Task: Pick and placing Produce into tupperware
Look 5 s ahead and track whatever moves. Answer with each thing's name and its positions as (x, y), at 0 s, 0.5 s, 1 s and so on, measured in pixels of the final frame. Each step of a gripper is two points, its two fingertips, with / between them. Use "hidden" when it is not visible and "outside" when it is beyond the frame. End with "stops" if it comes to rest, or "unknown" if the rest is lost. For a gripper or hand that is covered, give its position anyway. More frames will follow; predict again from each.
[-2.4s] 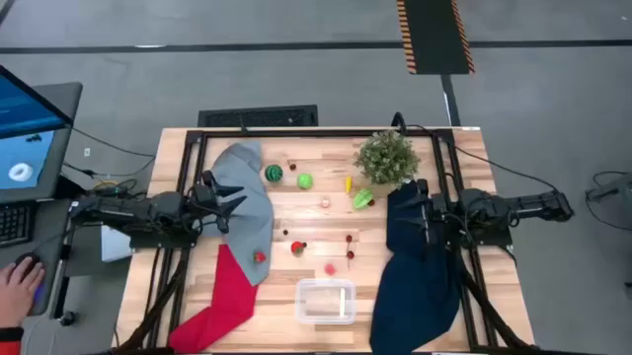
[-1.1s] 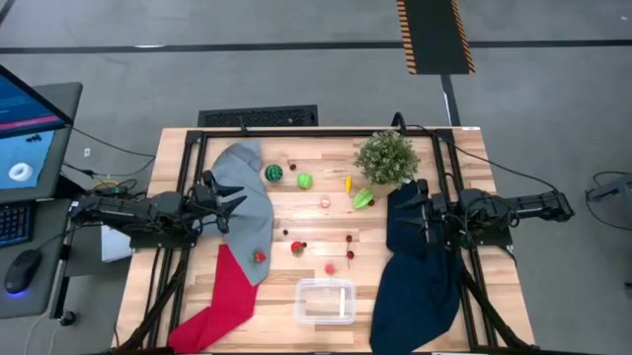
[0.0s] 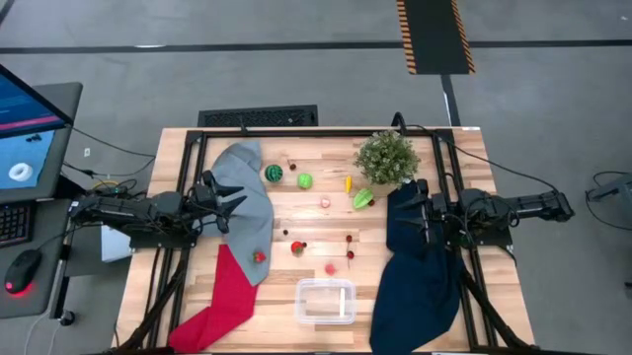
robot's right gripper: (394, 219)/(393, 208) (394, 219)/(393, 208) (394, 219)/(393, 208) (394, 219)/(393, 208) (396, 217)/(394, 207) (398, 216)/(395, 206) (376, 231)/(376, 220) (372, 226)/(373, 218) (380, 215)/(380, 210) (380, 207)/(380, 202) (378, 204)/(378, 199)

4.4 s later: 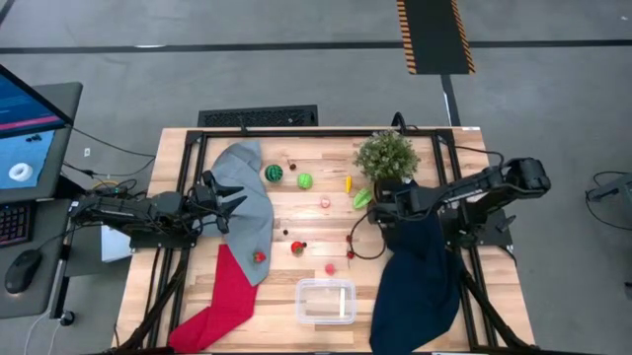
robot's right gripper: (382, 208)/(381, 203) (379, 202)/(378, 197) (376, 205)/(376, 200) (377, 204)/(377, 199) (369, 207)/(369, 203) (366, 214)/(366, 209) (367, 215)/(367, 211) (371, 213)/(371, 213) (362, 216)/(362, 216) (344, 254)/(344, 254) (340, 302)/(340, 302)

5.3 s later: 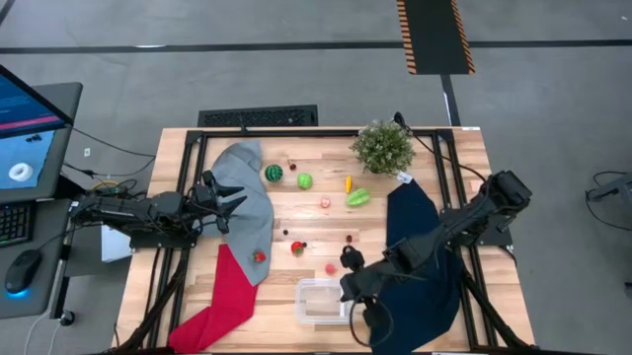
robot's left gripper: (245, 189)/(247, 197) (245, 189)/(247, 197) (246, 190)/(248, 198) (246, 191)/(248, 198) (246, 191)/(248, 199) (246, 191)/(249, 199) (246, 190)/(248, 198) (249, 219)/(248, 227) (245, 237)/(245, 243) (244, 250)/(243, 256) (248, 255)/(248, 261)
robot's right gripper: (341, 299)/(341, 299) (336, 305)/(335, 304) (334, 301)/(332, 294) (339, 245)/(338, 239) (342, 211)/(343, 205) (373, 184)/(374, 177) (378, 211)/(378, 204) (365, 231)/(365, 225) (359, 235)/(359, 229) stops

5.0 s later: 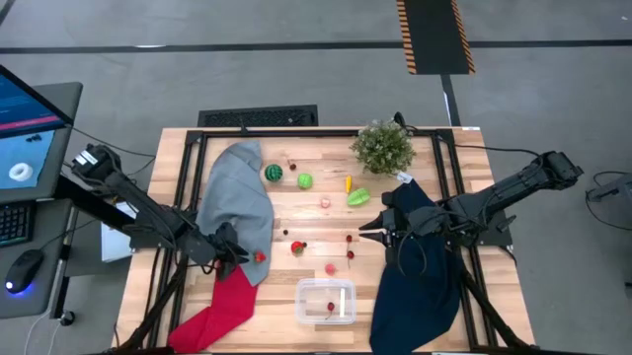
small dark red strawberry: (259, 256) (259, 257) (263, 259) (275, 262) (299, 277) (313, 289) (314, 294) stops
robot's left gripper: (249, 256)/(249, 261) (253, 258)/(253, 264) (254, 259)/(254, 259) (269, 268)/(269, 268) (295, 269)/(295, 269) (314, 296)/(314, 296) (321, 281)/(321, 283) (321, 280)/(320, 283) (300, 258)/(300, 261) (292, 247)/(294, 257) (295, 251)/(296, 261)
robot's right gripper: (359, 235)/(359, 229) (359, 235)/(359, 229) (359, 234)/(359, 228) (358, 234)/(358, 228) (357, 234)/(357, 228) (357, 234)/(357, 228) (357, 234)/(357, 227) (355, 235)/(355, 229) (346, 232)/(346, 226) stops

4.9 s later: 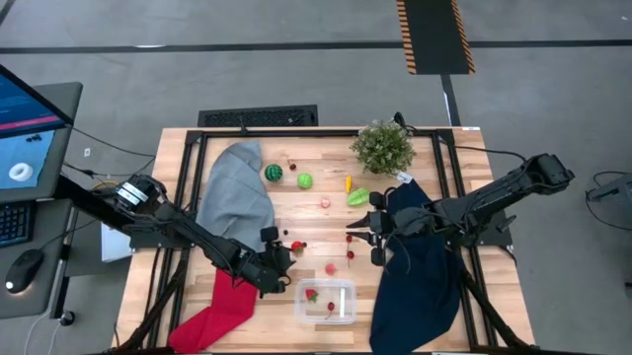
small dark red strawberry: (311, 295) (311, 295) (311, 295) (311, 295) (311, 295) (311, 295) (311, 295) (315, 295) (332, 295) stops
bright red strawberry: (297, 248) (297, 248) (297, 248) (297, 248) (304, 260) (308, 288) (304, 306) (307, 302) (316, 297) stops
robot's left gripper: (295, 251)/(296, 261) (297, 250)/(299, 260) (298, 247)/(299, 257) (299, 251)/(299, 253) (302, 257)/(302, 257) (307, 287)/(307, 287) (302, 306)/(302, 306) (307, 293)/(307, 293) (309, 284)/(308, 294) (318, 292)/(315, 302) (287, 254)/(284, 263)

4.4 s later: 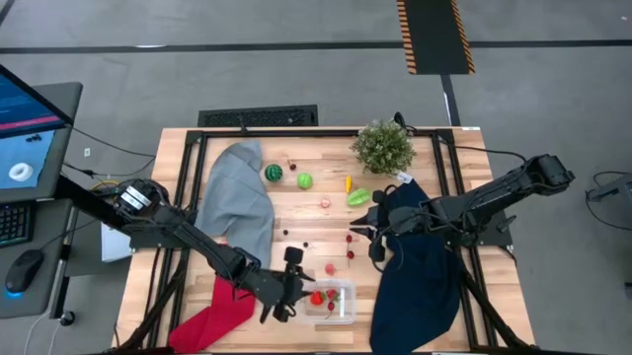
robot's left gripper: (316, 283)/(314, 293) (298, 267)/(294, 277) (247, 223)/(246, 234) (249, 223)/(247, 233) (249, 218)/(248, 228) (245, 213)/(246, 223) (243, 211)/(244, 221) (246, 218)/(246, 228) stops
robot's right gripper: (350, 229)/(351, 223) (349, 232)/(350, 226) (347, 217)/(348, 211) (353, 208)/(358, 196) (345, 225)/(354, 214) (349, 238)/(358, 230) (343, 249)/(351, 243) (342, 252)/(349, 247) (346, 248)/(352, 243) stops

